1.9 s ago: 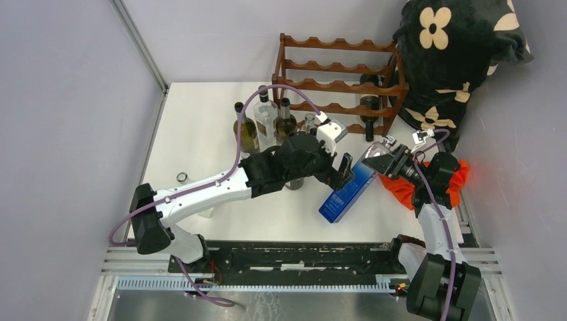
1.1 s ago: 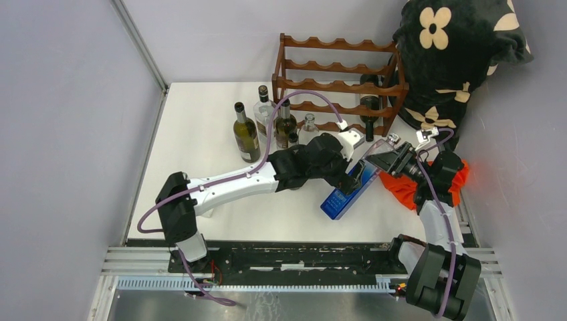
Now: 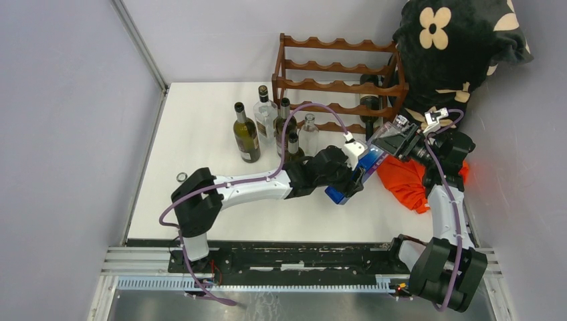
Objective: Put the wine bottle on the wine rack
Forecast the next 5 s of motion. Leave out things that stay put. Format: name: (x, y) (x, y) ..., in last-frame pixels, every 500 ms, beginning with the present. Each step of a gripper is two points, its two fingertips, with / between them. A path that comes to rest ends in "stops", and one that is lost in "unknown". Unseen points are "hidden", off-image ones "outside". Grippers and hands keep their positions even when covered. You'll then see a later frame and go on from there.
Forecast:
blue square glass bottle: (364, 163) (352, 176) (339, 191) (328, 204) (322, 208) (322, 209) (321, 209) (321, 209) (328, 207) (344, 204) (353, 199)
robot's left gripper: (350, 176)/(362, 187) (339, 184)/(351, 198) (320, 199)/(330, 213) (308, 206)/(315, 222) (302, 205)/(306, 223) (302, 205)/(306, 223) (302, 205)/(305, 223) (302, 204)/(306, 223) (306, 191)/(313, 218) (311, 173)/(319, 202) (305, 124)/(324, 155)
robot's right gripper: (374, 140)/(379, 143) (368, 151)/(377, 151) (377, 164)/(388, 154) (373, 184)/(382, 161) (356, 214)/(349, 186) (347, 216)/(340, 190) (346, 216)/(340, 194) (346, 216)/(341, 197) (352, 214)/(348, 195) (369, 219)/(368, 200) (381, 213)/(383, 195)

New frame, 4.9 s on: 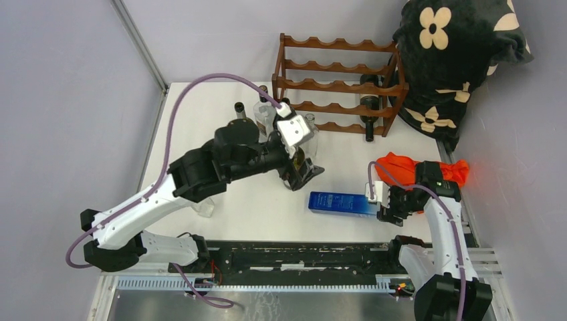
blue square glass bottle: (351, 205) (359, 184) (363, 166) (365, 163) (364, 163) (362, 163) (357, 161) (353, 151) (353, 148) (349, 132) (346, 116)
robot's left gripper: (307, 138)/(324, 169) (299, 115)/(323, 143) (282, 94)/(310, 114) (275, 86)/(304, 104) (269, 83)/(297, 99) (276, 76)/(303, 94) (278, 71)/(306, 89) (277, 70)/(305, 88) (275, 69)/(303, 86) (271, 67)/(300, 84) (271, 59)/(300, 76)
robot's right gripper: (379, 218)/(380, 200) (384, 202)/(391, 185) (379, 191)/(391, 178) (375, 188)/(389, 179) (368, 186)/(383, 178) (364, 188)/(379, 182) (355, 186)/(371, 182) (349, 172)/(365, 170) (348, 166)/(364, 165) (343, 151)/(359, 151) (339, 136)/(355, 137)

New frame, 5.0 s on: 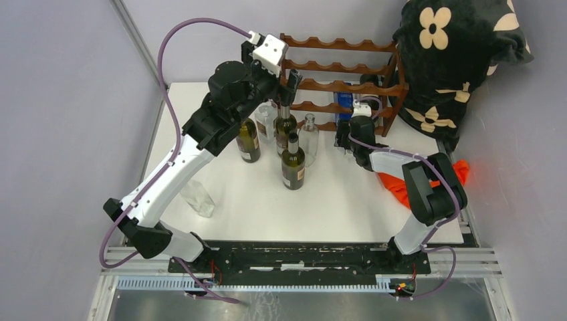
blue square glass bottle: (346, 115) (344, 108) (346, 106) (346, 106) (346, 105) (346, 105) (347, 105) stops
robot's right gripper: (339, 135)/(354, 136) (338, 127)/(353, 128) (339, 124)/(354, 125) (339, 124)/(354, 124) (339, 123)/(354, 124) (340, 123)/(356, 124) (340, 122)/(356, 123) (340, 122)/(356, 124) (341, 121)/(357, 123) stops

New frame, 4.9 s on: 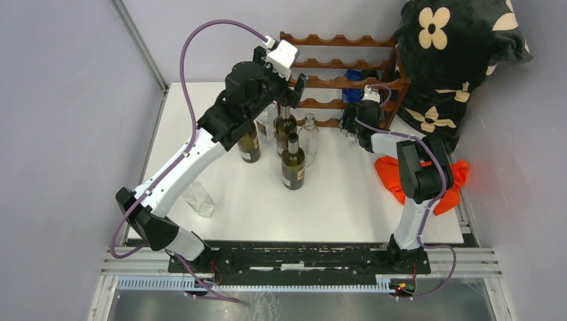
robot's left gripper: (279, 66)/(306, 83) (279, 70)/(305, 87) (279, 70)/(305, 87) (278, 71)/(305, 87) (279, 72)/(305, 89) (277, 74)/(303, 91) (278, 77)/(304, 94) (278, 78)/(304, 95) (278, 81)/(304, 97) stops
robot's right gripper: (344, 118)/(358, 122) (341, 118)/(355, 121) (344, 118)/(359, 120) (345, 117)/(361, 117) (344, 117)/(362, 116) (343, 117)/(361, 117) (342, 121)/(363, 119) (346, 110)/(368, 105) (343, 119)/(364, 111) (344, 129)/(362, 120) (346, 128)/(360, 121)

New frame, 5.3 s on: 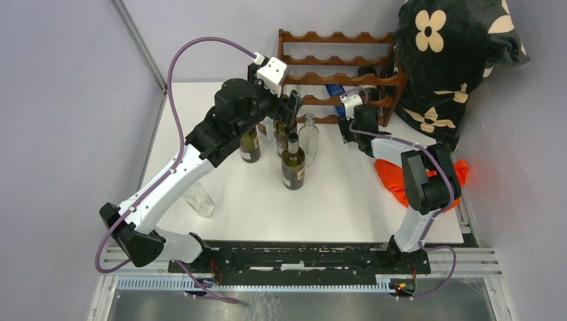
robot's left gripper: (278, 83)/(303, 100) (278, 84)/(303, 101) (279, 84)/(305, 101) (282, 83)/(307, 100) (283, 81)/(308, 98) (284, 82)/(308, 99) (281, 82)/(306, 98) (284, 64)/(310, 72) (263, 52)/(280, 47) (272, 66)/(286, 61) (277, 69)/(286, 66)
robot's right gripper: (346, 132)/(362, 126) (344, 132)/(360, 129) (341, 124)/(357, 123) (341, 118)/(357, 117) (341, 116)/(357, 116) (339, 113)/(358, 112) (339, 105)/(361, 101) (339, 129)/(356, 113) (349, 140)/(364, 121) (351, 144)/(367, 127) (353, 142)/(370, 126)

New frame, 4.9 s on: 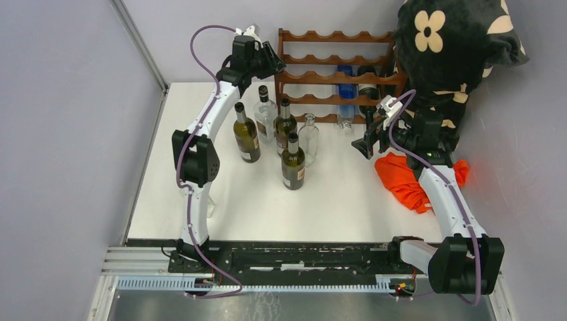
black flower-patterned blanket: (451, 65) (449, 67) (448, 69) (453, 65) (462, 56) (461, 56) (450, 61) stops
robot's left gripper: (277, 69)/(285, 66) (276, 72)/(284, 69) (275, 75)/(283, 71) (275, 79)/(283, 75) (275, 82)/(283, 78) (275, 82)/(283, 78) (274, 83)/(287, 77) (278, 64)/(294, 58) (258, 70)/(279, 73) (277, 134)/(291, 151) (285, 142)/(300, 160)
robot's right gripper: (353, 143)/(370, 126) (353, 141)/(370, 125) (354, 142)/(371, 126) (377, 108)/(401, 96) (439, 44)/(459, 41) (440, 39)/(470, 30) (410, 68)/(436, 52) (394, 89)/(417, 70) (368, 129)/(381, 102) (336, 156)/(341, 128) (315, 136)/(323, 112)

